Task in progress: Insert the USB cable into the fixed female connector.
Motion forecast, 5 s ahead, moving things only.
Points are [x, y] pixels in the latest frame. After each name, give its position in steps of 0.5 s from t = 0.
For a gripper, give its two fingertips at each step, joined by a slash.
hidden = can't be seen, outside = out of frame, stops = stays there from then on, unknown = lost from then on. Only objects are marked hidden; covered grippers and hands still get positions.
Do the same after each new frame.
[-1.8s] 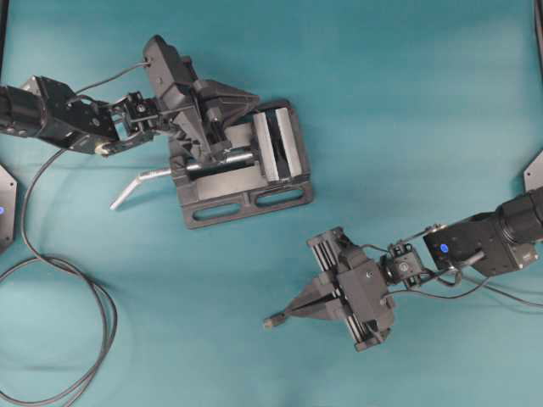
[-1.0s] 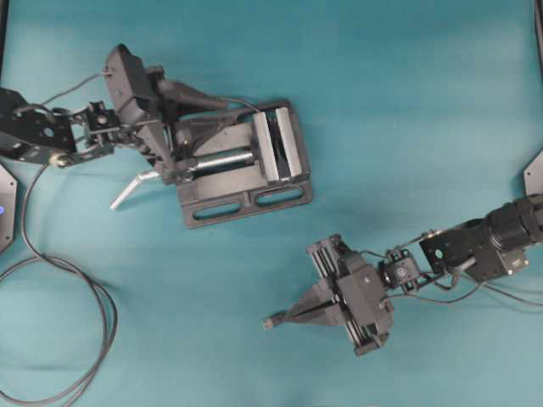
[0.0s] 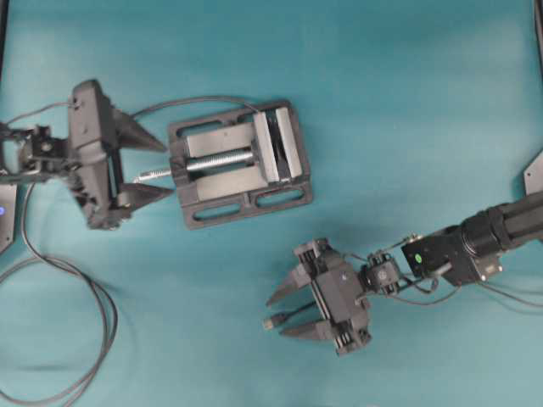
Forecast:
black USB cable plug: [275, 321] [274, 320] [273, 319] [273, 313] [273, 282] [270, 248] [275, 228] [285, 220] [291, 213] [291, 210] [291, 206]
robot's left gripper: [168, 142]/[178, 196] [115, 141]/[118, 202] [90, 150]/[91, 211] [83, 151]/[83, 212] [83, 151]/[83, 212] [83, 153]/[83, 213] [81, 159]/[81, 218] [81, 160]/[81, 218] [82, 157]/[82, 216] stops
robot's right gripper: [282, 339]/[267, 301] [281, 331]/[272, 309] [283, 327]/[277, 313] [282, 322]/[277, 307] [276, 292]/[277, 277] [262, 262]/[269, 248] [280, 220]/[293, 212] [284, 220]/[298, 215] [287, 218]/[302, 213] [289, 215]/[304, 210] [285, 212]/[301, 207]

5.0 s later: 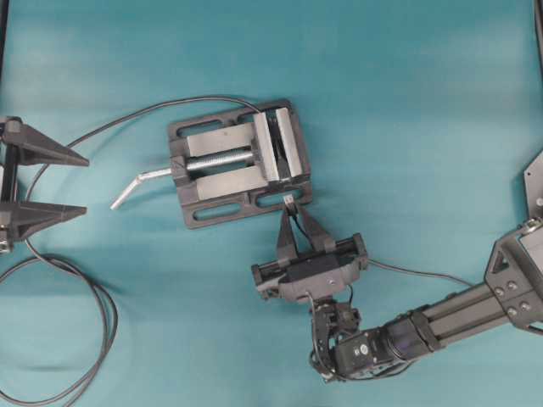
black USB cable plug: [291, 206] [290, 200] [289, 194] [288, 189] [288, 186] [287, 184] [286, 179] [285, 176] stops
robot's right gripper: [285, 211]/[301, 207] [284, 197]/[299, 193] [283, 194]/[299, 191] [284, 193]/[300, 190] [284, 190]/[300, 187] [285, 188]/[301, 185] [283, 180]/[299, 178] [279, 179]/[295, 177] stops

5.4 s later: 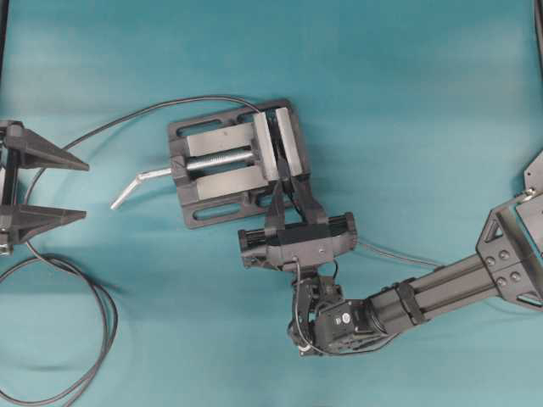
robot's left gripper: [85, 160]/[81, 221] [85, 160]/[81, 221] [85, 160]/[81, 221] [85, 162]/[81, 223] [85, 163]/[81, 223] [86, 181]/[75, 243] stops
robot's right gripper: [277, 178]/[295, 176] [275, 179]/[299, 176] [281, 205]/[305, 202] [276, 218]/[303, 211] [280, 231]/[318, 211] [303, 248]/[332, 215] [342, 250]/[358, 205] [390, 250]/[393, 197] [425, 202]/[430, 147] [455, 207]/[453, 151] [456, 157]/[470, 105]

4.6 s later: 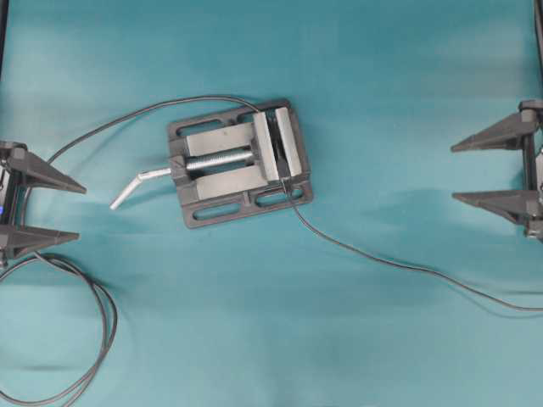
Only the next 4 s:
robot's right gripper: [455, 206]/[454, 151] [455, 164]/[467, 112] [472, 261]/[455, 209] [472, 241]/[460, 192] [479, 230]/[465, 183] [479, 230]/[466, 183] [478, 230]/[466, 183] [483, 250]/[468, 201] unknown

